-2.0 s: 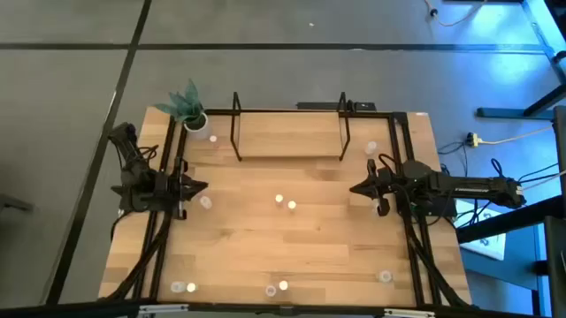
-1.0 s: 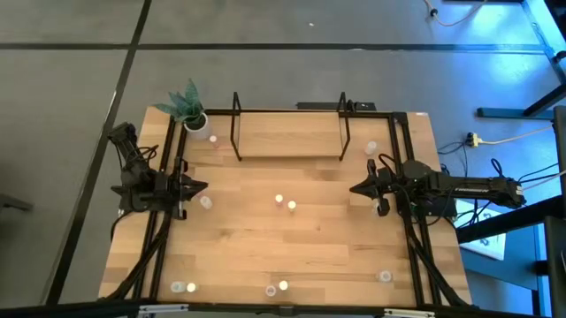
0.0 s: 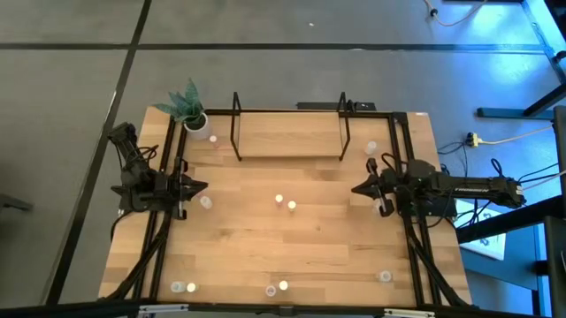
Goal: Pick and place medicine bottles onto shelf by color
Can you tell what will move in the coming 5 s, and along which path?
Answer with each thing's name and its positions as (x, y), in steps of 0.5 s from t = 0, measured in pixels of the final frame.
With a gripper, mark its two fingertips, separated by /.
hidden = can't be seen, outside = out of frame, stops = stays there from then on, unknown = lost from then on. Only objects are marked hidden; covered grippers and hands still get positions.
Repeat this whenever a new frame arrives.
robot's left gripper: (208, 186)/(208, 186) (208, 186)/(208, 186) (194, 161)/(194, 162) (196, 146)/(196, 147) (230, 169)/(230, 170) (259, 170)/(259, 171) (257, 174)/(257, 175) (253, 181)/(253, 182) (249, 191)/(249, 192) (250, 191)/(250, 192) (249, 185)/(249, 185)
robot's right gripper: (352, 190)/(352, 190) (352, 187)/(352, 187) (352, 187)/(352, 187) (352, 187)/(352, 187) (351, 186)/(351, 186) (354, 182)/(354, 182) (356, 176)/(356, 175) (345, 178)/(345, 178) stops

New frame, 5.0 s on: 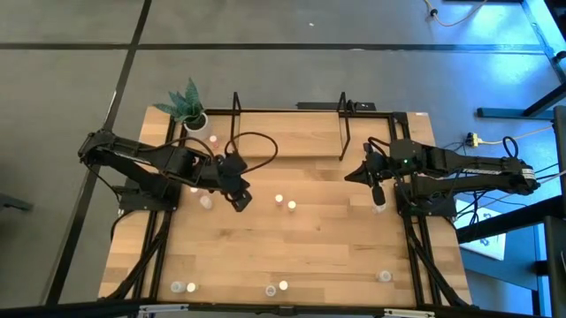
robot's left gripper: (249, 185)/(249, 185) (246, 184)/(249, 186) (238, 182)/(250, 193) (256, 179)/(261, 197) (276, 187)/(275, 207) (283, 193)/(281, 211) (280, 190)/(279, 208) (279, 190)/(278, 208) (279, 190)/(278, 208) (279, 195)/(278, 212) (279, 192)/(278, 207)

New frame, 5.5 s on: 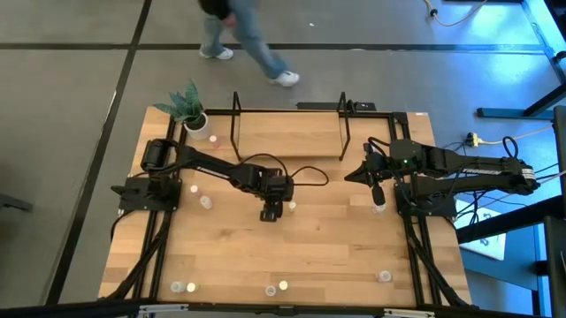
robot's left gripper: (281, 195)/(279, 206) (279, 200)/(279, 206) (278, 200)/(277, 204) (274, 183)/(276, 187) (268, 147)/(271, 150) (261, 122)/(264, 125) (269, 113)/(272, 117) (266, 117)/(270, 120) (263, 116)/(267, 118) (265, 120)/(268, 123) (262, 125)/(264, 128)
robot's right gripper: (344, 179)/(344, 179) (344, 179)/(344, 179) (344, 179)/(344, 179) (344, 179)/(344, 179) (344, 179)/(344, 179) (344, 179)/(344, 179) (342, 175)/(342, 174) (341, 155)/(341, 155) (343, 149)/(343, 149) stops

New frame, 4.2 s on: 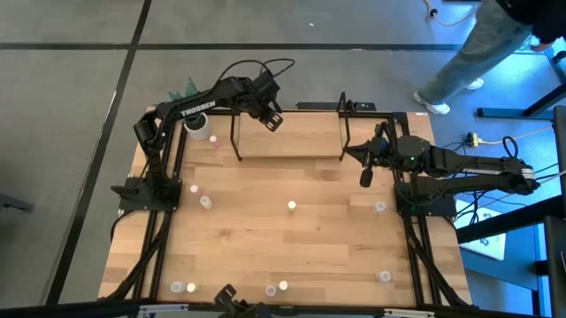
robot's left gripper: (265, 114)/(269, 117) (264, 124)/(266, 127) (261, 125)/(263, 128) (262, 122)/(264, 126) (261, 121)/(263, 125) stops

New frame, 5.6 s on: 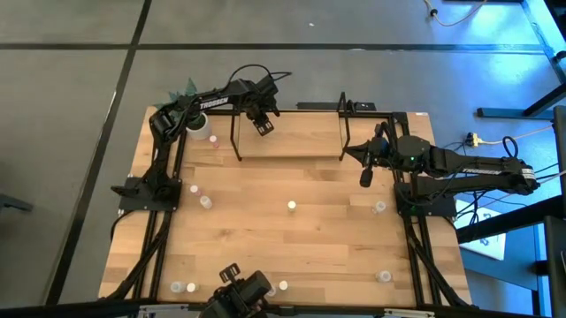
robot's left gripper: (259, 118)/(262, 123) (259, 118)/(262, 123) (259, 118)/(262, 123) (260, 120)/(262, 125) (258, 119)/(263, 126) (257, 117)/(263, 128) (254, 118)/(260, 129) (252, 116)/(258, 127) (250, 106)/(257, 118) (247, 101)/(256, 115) (243, 123)/(249, 140)

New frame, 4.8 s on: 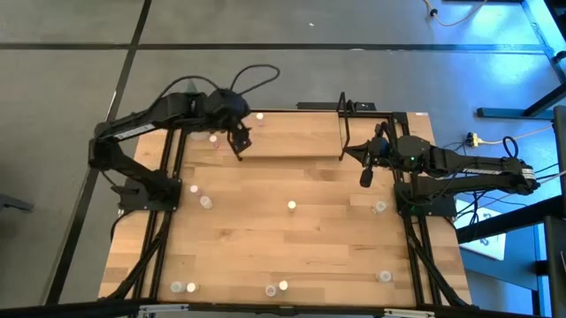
robot's left gripper: (242, 114)/(250, 129) (241, 140)/(247, 157) (240, 154)/(248, 169) (238, 159)/(248, 174) (232, 165)/(241, 182) (222, 168)/(229, 186) (221, 173)/(227, 192) stops
robot's right gripper: (343, 149)/(343, 149) (343, 149)/(343, 149) (343, 149)/(343, 149) (340, 161)/(340, 161) (326, 165)/(326, 164) (313, 174)/(313, 173) (311, 180)/(311, 170) (308, 194)/(305, 179) (300, 202)/(296, 189) (297, 211)/(294, 199) (297, 211)/(293, 197)

